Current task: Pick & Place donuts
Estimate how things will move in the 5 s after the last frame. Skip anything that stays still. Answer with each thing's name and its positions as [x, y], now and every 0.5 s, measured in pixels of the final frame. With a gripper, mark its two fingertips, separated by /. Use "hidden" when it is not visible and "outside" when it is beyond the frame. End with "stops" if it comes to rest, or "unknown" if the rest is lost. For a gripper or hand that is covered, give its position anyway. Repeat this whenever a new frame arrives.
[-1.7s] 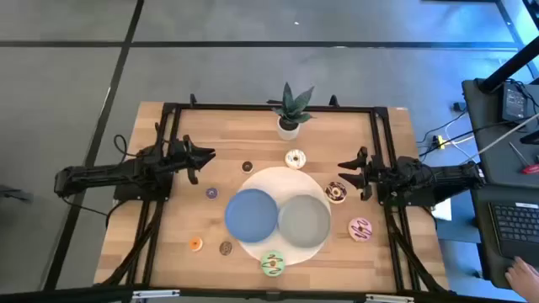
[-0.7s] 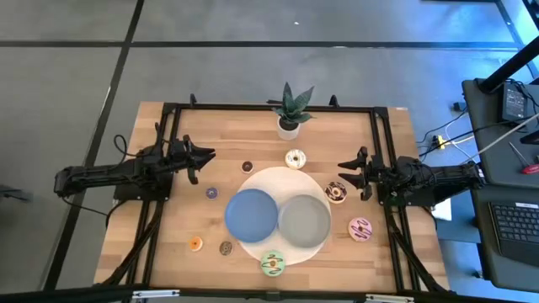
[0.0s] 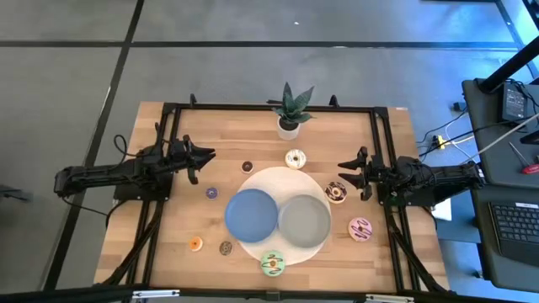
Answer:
large chocolate donut with white drizzle: [336, 192] [336, 192] [336, 192] [336, 192] [336, 192] [336, 192] [336, 192] [324, 193] [309, 194] [297, 208] [293, 218]
robot's right gripper: [338, 174]/[338, 165] [338, 174]/[338, 165] [338, 155]/[343, 149] [335, 175]/[341, 172] [338, 188]/[346, 185] [336, 188]/[348, 184] [336, 193]/[349, 188] [337, 192]/[344, 189] [307, 194]/[311, 192] [298, 205]/[301, 202] [295, 217]/[298, 213]

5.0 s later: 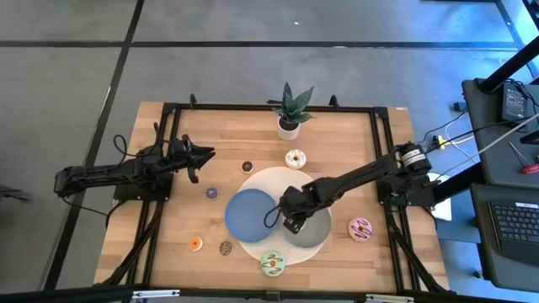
large pink donut: [360, 229] [360, 229] [360, 229] [360, 229] [360, 229] [360, 229] [360, 229] hidden hidden [325, 215] [322, 219]
robot's right gripper: [295, 217]/[298, 213] [294, 219]/[297, 215] [292, 223]/[298, 214] [294, 218]/[301, 208] [340, 215]/[351, 207] [361, 225]/[373, 220] [360, 227]/[373, 224] [364, 230]/[375, 227] [363, 232]/[368, 230] [332, 223]/[336, 220] [321, 214]/[325, 211]

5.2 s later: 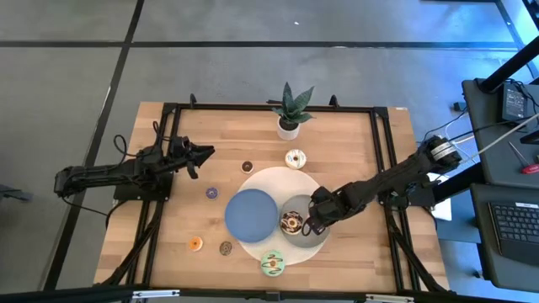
robot's left gripper: [214, 148]/[215, 150] [214, 148]/[215, 150] [214, 148]/[215, 150] [213, 146]/[214, 148] [214, 155]/[213, 157] [233, 147]/[234, 149] [252, 152]/[253, 155] [251, 146]/[255, 152] [245, 149]/[251, 154] [241, 161]/[246, 163] [242, 164]/[245, 165]
robot's right gripper: [321, 219]/[325, 216] [322, 225]/[326, 221] [320, 226]/[327, 220] [321, 217]/[329, 210] [324, 198]/[333, 190] [328, 188]/[336, 182] [312, 188]/[315, 179] [323, 187]/[324, 178] stops

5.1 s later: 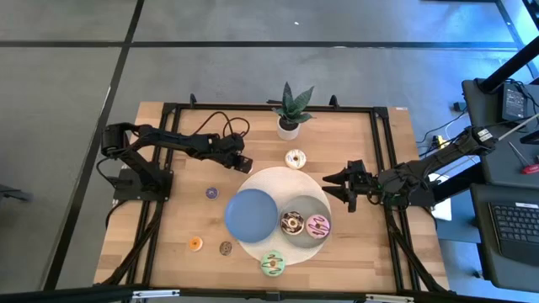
small dark brown donut: [247, 167] [247, 167] [248, 168] [249, 169] [251, 184] [251, 196] [251, 204] stops
robot's left gripper: [242, 165]/[245, 166] [242, 165]/[245, 166] [242, 169]/[244, 169] [244, 167]/[244, 167] [254, 185]/[254, 185] [246, 193]/[247, 193] [249, 204]/[249, 205] [249, 207]/[249, 207] [248, 203]/[250, 205] [236, 190]/[240, 194] [215, 170]/[221, 175]

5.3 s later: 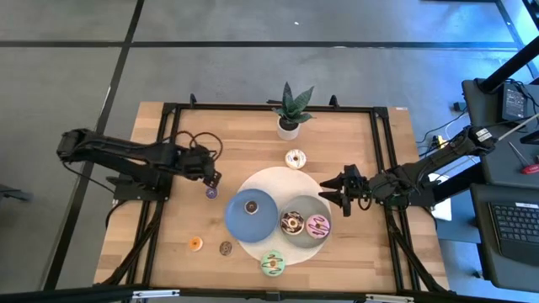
robot's left gripper: [204, 172]/[214, 176] [201, 185]/[210, 188] [200, 189]/[209, 191] [207, 190]/[214, 192] [205, 180]/[210, 182] [208, 183]/[212, 184] [214, 184]/[217, 185] [210, 185]/[214, 187] [206, 191]/[211, 193] stops

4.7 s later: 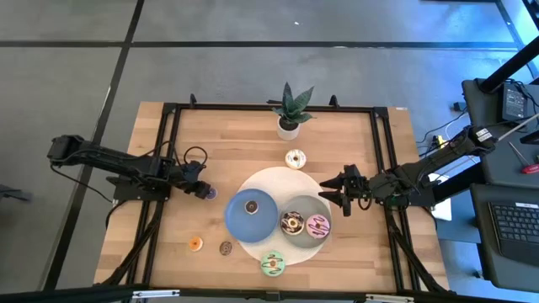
small purple donut: [211, 193] [220, 193] [233, 191] [240, 211] [241, 215] stops
robot's left gripper: [205, 192]/[209, 194] [218, 193]/[218, 193] [231, 189]/[231, 190] [238, 212]/[238, 212] [238, 215]/[238, 215] [238, 212]/[239, 213] [238, 212]/[240, 214] [236, 211]/[239, 214] [235, 200]/[237, 202] [236, 177]/[239, 180] [236, 173]/[239, 176]
robot's right gripper: [318, 193]/[320, 185] [318, 194]/[320, 185] [318, 193]/[320, 184] [318, 193]/[320, 184] [319, 193]/[320, 184] [319, 193]/[320, 184] [319, 193]/[320, 184] [319, 193]/[320, 184] [319, 193]/[320, 184] [313, 173]/[315, 167] [308, 149]/[314, 145]

